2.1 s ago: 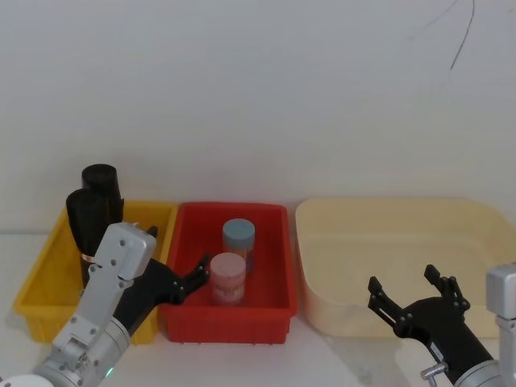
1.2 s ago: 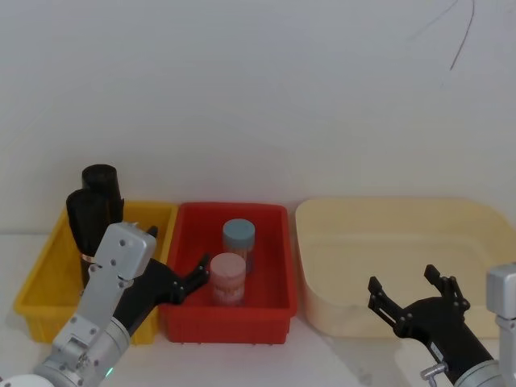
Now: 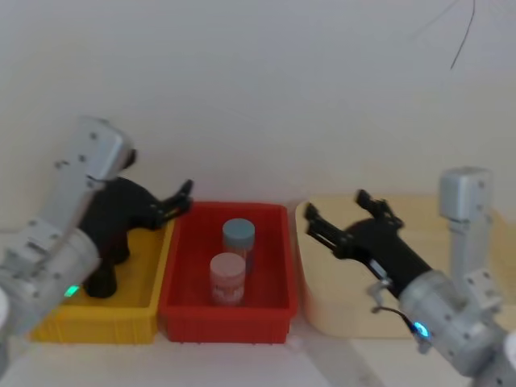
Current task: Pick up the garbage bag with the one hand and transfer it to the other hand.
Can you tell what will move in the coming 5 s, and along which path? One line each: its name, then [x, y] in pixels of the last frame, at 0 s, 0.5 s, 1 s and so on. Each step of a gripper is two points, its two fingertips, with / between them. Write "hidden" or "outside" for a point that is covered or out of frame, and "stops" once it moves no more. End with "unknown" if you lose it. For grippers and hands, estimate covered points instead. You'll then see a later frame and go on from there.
robot's left gripper: [139, 152]/[192, 185] [27, 180]/[86, 206] outside/[32, 238] [3, 220]/[56, 238] [19, 212]/[71, 227] [50, 207]/[98, 220] [67, 207]/[114, 218] [68, 203]/[116, 215] [69, 202]/[117, 213] [69, 201]/[117, 213] [73, 202]/[113, 211]
robot's right gripper: [307, 206]/[356, 192] [222, 207]/[270, 186] [191, 228]/[238, 203] [186, 237]/[232, 210] [184, 245]/[230, 218] [194, 246]/[239, 221] [197, 248]/[241, 223] [200, 258]/[243, 231] [201, 270]/[241, 242] [203, 277]/[241, 250] [205, 279]/[239, 255]

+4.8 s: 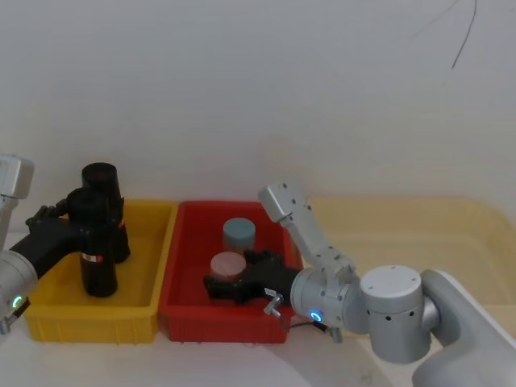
black garbage bag roll: [93, 243] [90, 241] [90, 238] [93, 203] [114, 137] [186, 90] [275, 91] [353, 124] [385, 143] [393, 149] [396, 151]
pink-lidded toothpick jar: [228, 279] [230, 277] [229, 276] [234, 248] [259, 196] [331, 162] [402, 176] [419, 270] [442, 263] [444, 270] [444, 268]
robot's left gripper: [70, 201]/[116, 213] [80, 203]/[107, 210] [80, 203]/[106, 210] [78, 173]/[105, 180] [102, 93]/[130, 104] [177, 41]/[204, 55] [271, 44]/[296, 57] [353, 82]/[375, 93] [386, 101]/[407, 111] [396, 107]/[417, 117] [399, 109]/[420, 119]
robot's right gripper: [203, 280]/[242, 253] [209, 276]/[235, 258] [209, 276]/[235, 259] [208, 252]/[234, 234] [237, 190]/[265, 172] [308, 150]/[340, 133] [386, 165]/[420, 150] [401, 194]/[443, 175] [393, 193]/[441, 169] [374, 181]/[421, 152] [367, 182]/[412, 156]

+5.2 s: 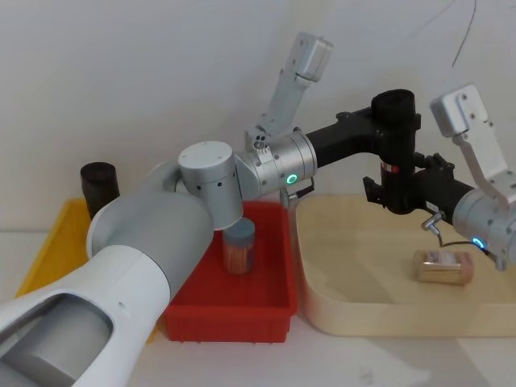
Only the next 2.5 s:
black garbage bag roll: [397, 152] [397, 152] [396, 152] [397, 153] [411, 182] [424, 212]
pink-lidded toothpick jar: [443, 267] [444, 268] [443, 267] [444, 268] [450, 274] [455, 279]
robot's left gripper: [399, 109]/[420, 120] [400, 110]/[421, 120] [399, 110]/[421, 120] [391, 106]/[429, 125] stops
robot's right gripper: [364, 181]/[409, 156] [367, 176]/[399, 159] [372, 173]/[392, 162] [375, 173]/[396, 162] [404, 170]/[426, 161] [411, 172]/[450, 159]

